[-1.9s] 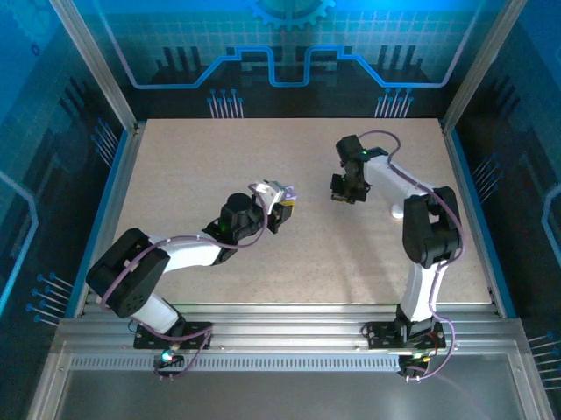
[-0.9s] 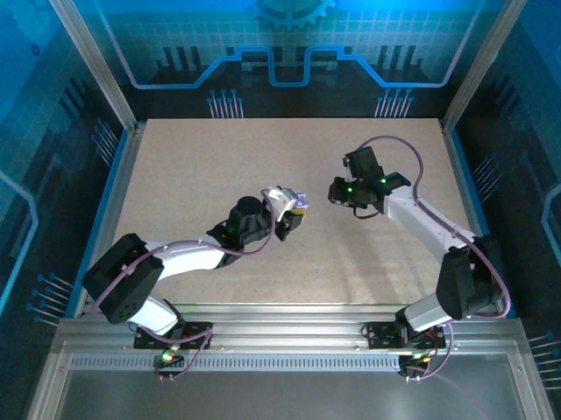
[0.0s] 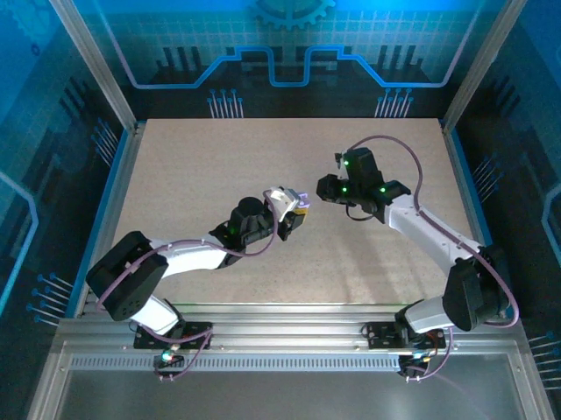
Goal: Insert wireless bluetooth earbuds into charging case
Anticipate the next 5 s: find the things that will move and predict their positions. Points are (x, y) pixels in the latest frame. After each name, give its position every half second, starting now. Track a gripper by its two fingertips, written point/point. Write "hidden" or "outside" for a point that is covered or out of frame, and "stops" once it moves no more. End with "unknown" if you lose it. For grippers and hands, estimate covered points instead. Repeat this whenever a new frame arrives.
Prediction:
purple earbud charging case: (301, 201) (302, 199) (302, 197) (302, 197) (302, 197) (302, 196) (304, 196) (307, 195) (310, 198) (312, 204) (312, 207)
small purple wireless earbud: hidden hidden hidden (308, 198) (307, 198) (307, 198) (308, 197) (312, 196) (315, 199) (317, 206) (317, 209)
robot's left gripper: (303, 205)/(307, 210) (304, 202)/(308, 207) (304, 199)/(308, 204) (305, 199)/(309, 204) (305, 199)/(309, 203) (305, 198)/(309, 203) (305, 198)/(310, 203) (309, 197)/(313, 202) (313, 200)/(316, 206) (315, 206)/(317, 213) (315, 210)/(317, 217)
robot's right gripper: (323, 186)/(327, 187) (317, 183)/(320, 184) (314, 188)/(317, 189) (314, 189)/(317, 191) (312, 190)/(316, 192) (311, 188)/(320, 191) (317, 183)/(326, 186) (322, 185)/(330, 187) (337, 184)/(344, 184) (336, 206)/(343, 191) (329, 210)/(333, 193)

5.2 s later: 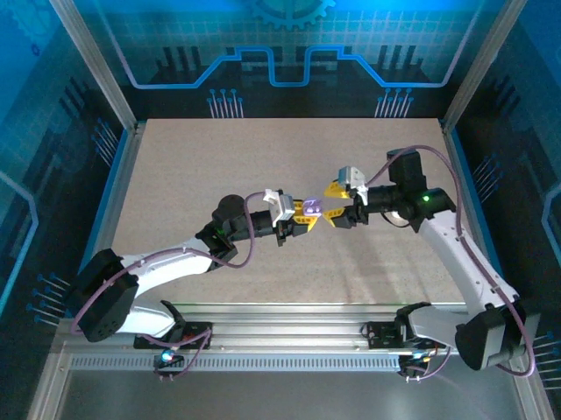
purple earbud charging case: (312, 207) (312, 207) (313, 211) (313, 212) (312, 212) (312, 212) (311, 213) (318, 212) (325, 212) (331, 211) (337, 211)
robot's left gripper: (315, 211)/(317, 217) (316, 211)/(317, 217) (316, 211)/(318, 218) (316, 212)/(318, 219) (316, 212)/(318, 219) (316, 213)/(318, 219) (315, 212)/(317, 221) (312, 202)/(320, 228) (302, 195)/(315, 222) (285, 196)/(302, 218) (283, 196)/(301, 218)
robot's right gripper: (324, 211)/(327, 194) (320, 214)/(321, 200) (328, 212)/(329, 199) (323, 214)/(324, 202) (321, 214)/(321, 203) (320, 213)/(320, 206) (321, 212)/(321, 207) (325, 213)/(325, 210) (334, 208)/(334, 205) (340, 204)/(341, 201) (344, 210)/(347, 208)

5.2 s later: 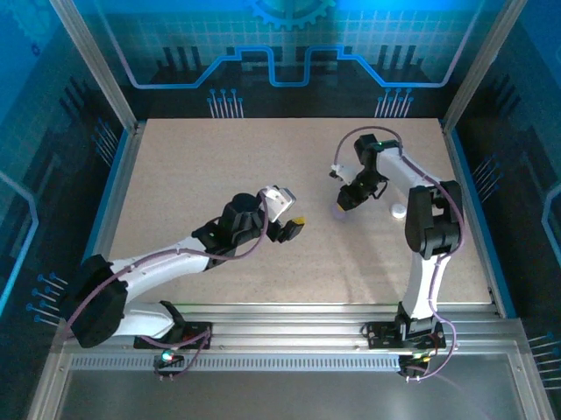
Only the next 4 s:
robot's left gripper: (284, 196)/(302, 218) (288, 196)/(305, 216) (287, 195)/(305, 215) (276, 187)/(296, 206) (177, 171)/(210, 169) (171, 206)/(202, 202) (170, 197)/(200, 194) (173, 196)/(204, 193) (174, 196)/(204, 194)
robot's right gripper: (345, 208)/(348, 207) (350, 206)/(353, 205) (351, 209)/(357, 207) (353, 200)/(362, 198) (352, 182)/(376, 177) (365, 199)/(394, 197) stops

